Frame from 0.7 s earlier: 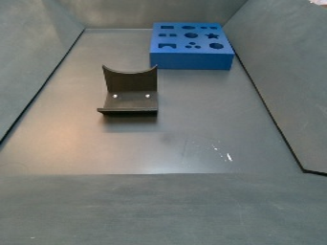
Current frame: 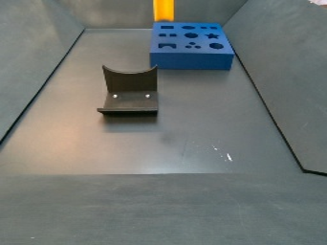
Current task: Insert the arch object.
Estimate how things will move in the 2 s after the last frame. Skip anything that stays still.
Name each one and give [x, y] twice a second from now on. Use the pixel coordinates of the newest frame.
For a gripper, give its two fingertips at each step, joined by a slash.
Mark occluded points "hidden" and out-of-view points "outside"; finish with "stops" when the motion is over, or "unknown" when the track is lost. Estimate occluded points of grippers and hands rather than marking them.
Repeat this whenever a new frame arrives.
yellow arch peg: [163, 2] [167, 19] [169, 26] [167, 35] [165, 42]
robot gripper: outside [156, 15]/[179, 15] [158, 22]/[180, 22] [156, 32]/[178, 32] [154, 40]/[176, 40]

